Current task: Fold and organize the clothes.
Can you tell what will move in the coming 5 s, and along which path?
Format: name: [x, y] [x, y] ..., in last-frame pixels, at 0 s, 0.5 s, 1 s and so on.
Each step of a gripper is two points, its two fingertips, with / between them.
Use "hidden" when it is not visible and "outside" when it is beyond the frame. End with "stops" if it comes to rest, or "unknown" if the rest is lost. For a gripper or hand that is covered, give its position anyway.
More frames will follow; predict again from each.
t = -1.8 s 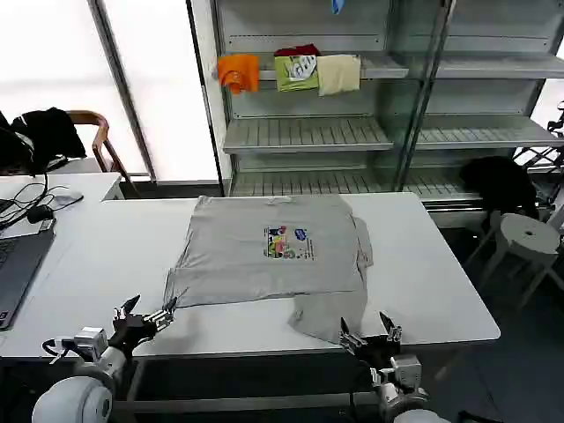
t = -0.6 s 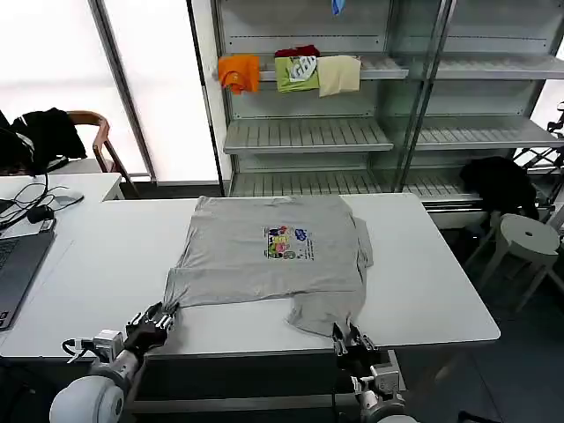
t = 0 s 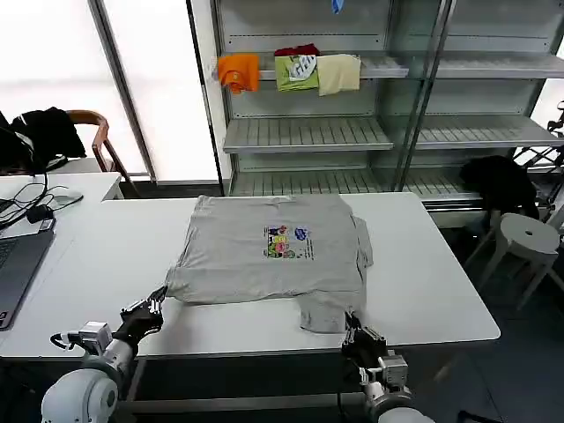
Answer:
gray printed polo shirt: [276, 256] [274, 250] [269, 241] [269, 240] [269, 240] [269, 240] [269, 239] [270, 236] [271, 234] stops
robot's left gripper: [167, 283]/[167, 283] [175, 256]/[175, 256] [176, 233]/[176, 233] [164, 233]/[190, 229] [173, 254]/[201, 256] [192, 264]/[201, 265] [197, 267]/[197, 267] [193, 255]/[193, 255] [189, 232]/[189, 232] [189, 219]/[190, 219] [180, 223]/[201, 220]
robot's right gripper: [347, 298]/[347, 298] [345, 252]/[345, 252] [335, 221]/[335, 221] [332, 218]/[332, 218] [332, 219]/[332, 219] [333, 219]/[333, 219] [333, 218]/[333, 218] [334, 217]/[334, 217] [339, 216]/[339, 216] [337, 214]/[337, 214] [321, 210]/[348, 206]

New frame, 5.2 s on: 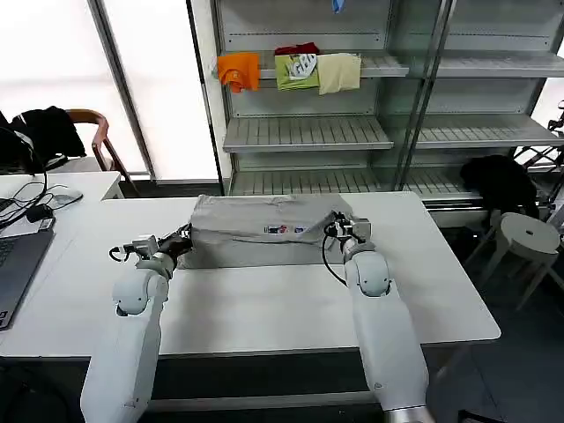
gray printed polo shirt: [271, 231] [271, 231] [271, 231] [271, 231] [271, 232] [271, 238] [271, 244] [267, 257] [264, 277] [262, 285] [261, 286]
robot's left gripper: [177, 224]/[203, 221] [173, 224]/[200, 222] [176, 239]/[203, 239] [175, 252]/[202, 253] [192, 258]/[192, 258] [193, 261]/[193, 261] [185, 270]/[185, 270] [163, 291]/[163, 291] [140, 311]/[173, 316] [114, 308]/[149, 311] [123, 257]/[156, 258]
robot's right gripper: [323, 209]/[349, 205] [332, 203]/[359, 200] [345, 224]/[372, 221] [356, 247]/[369, 245] [359, 253]/[359, 253] [356, 253]/[356, 253] [356, 265]/[356, 265] [356, 283]/[356, 283] [343, 312]/[375, 304] [349, 288]/[383, 283] [330, 232]/[361, 228]

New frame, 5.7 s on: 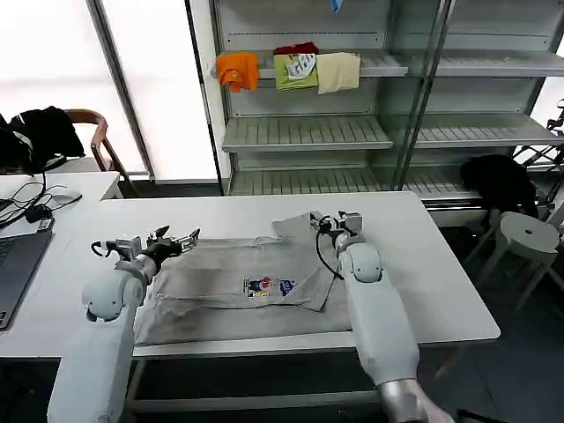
gray printed polo shirt: [260, 287] [260, 287] [259, 287] [259, 286] [258, 286] [256, 284] [255, 287] [253, 293] [251, 299] stops
robot's left gripper: [172, 224]/[199, 227] [172, 230]/[198, 233] [161, 235]/[186, 237] [174, 242]/[174, 242] [176, 244]/[176, 244] [172, 233]/[172, 233] [166, 236]/[166, 236] [163, 252]/[163, 252] [160, 266]/[160, 266] [150, 278]/[176, 281] [146, 280]/[173, 283]
robot's right gripper: [309, 208]/[334, 205] [308, 218]/[330, 214] [306, 220]/[329, 215] [317, 222]/[317, 222] [316, 221]/[316, 221] [310, 208]/[310, 208] [319, 226]/[319, 226] [326, 249]/[326, 249] [329, 261]/[329, 261] [318, 277]/[347, 269] [338, 282]/[368, 274]

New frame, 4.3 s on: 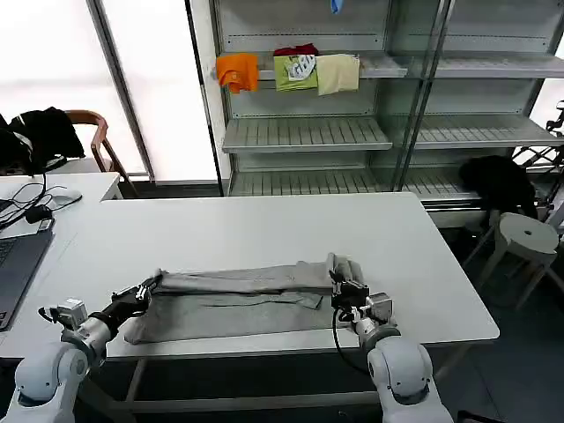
gray printed polo shirt: [252, 301] [253, 302] [253, 302] [253, 302] [253, 302] [248, 299] [191, 291] [154, 287] [182, 292] [186, 293] [186, 294]
robot's left gripper: [160, 274]/[162, 274] [149, 280]/[175, 283] [140, 281]/[168, 284] [145, 293]/[159, 293] [157, 297]/[157, 297] [150, 283]/[150, 283] [55, 247]/[55, 247] [90, 238]/[90, 238] [186, 257]/[186, 257] [207, 266]/[237, 274] [227, 278]/[256, 286]
robot's right gripper: [330, 268]/[330, 268] [330, 281]/[359, 273] [346, 274]/[376, 266] [354, 237]/[387, 235] [359, 227]/[392, 227] [362, 229]/[396, 229] [356, 235]/[388, 235] [355, 243]/[387, 243] [362, 248]/[394, 248] [359, 251]/[391, 251] [359, 256]/[390, 256]

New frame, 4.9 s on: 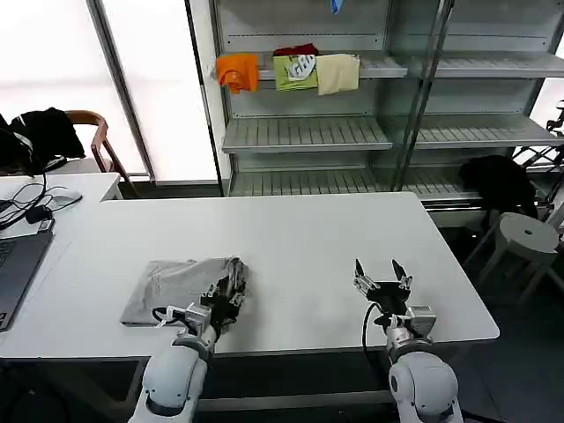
gray printed polo shirt: [186, 294] [186, 294] [186, 294] [186, 294] [185, 294] [183, 293] [181, 292] [173, 288] [160, 283] [146, 277] [171, 275]
robot's left gripper: [224, 276]/[253, 284] [239, 282]/[268, 289] [190, 257]/[220, 259] [121, 266]/[151, 265] [127, 281]/[153, 280] [145, 288]/[145, 287] [148, 285]/[148, 285] [86, 260]/[86, 260] [16, 207]/[16, 207] [128, 241]/[128, 241] [228, 249]/[234, 250]

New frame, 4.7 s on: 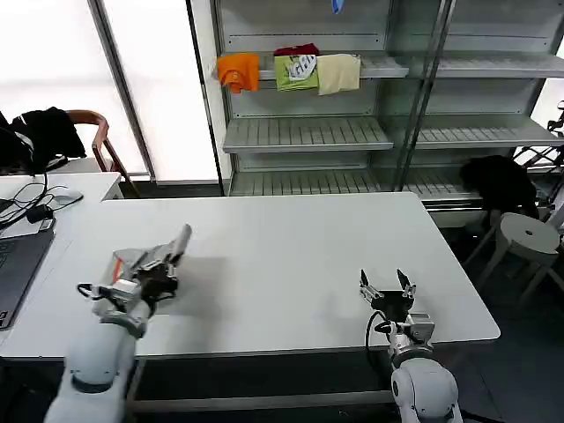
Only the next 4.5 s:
gray printed polo shirt: [141, 275] [191, 275] [241, 274] [241, 274] [250, 274] [261, 273] [272, 272] [284, 274] stops
robot's left gripper: [175, 251]/[175, 251] [247, 247]/[275, 254] [274, 242]/[305, 249] [232, 236]/[262, 240] [175, 241]/[205, 240] [155, 247]/[185, 243] [151, 249]/[181, 246] [151, 251]/[182, 247] [143, 253]/[174, 249] [139, 248]/[170, 244]
robot's right gripper: [363, 265]/[394, 264] [360, 263]/[391, 262] [334, 257]/[365, 255] [283, 263]/[310, 263] [283, 276]/[283, 276] [292, 266]/[292, 266] [317, 259]/[317, 259] [318, 258]/[345, 260] [354, 256]/[385, 254] [390, 253]/[425, 249]

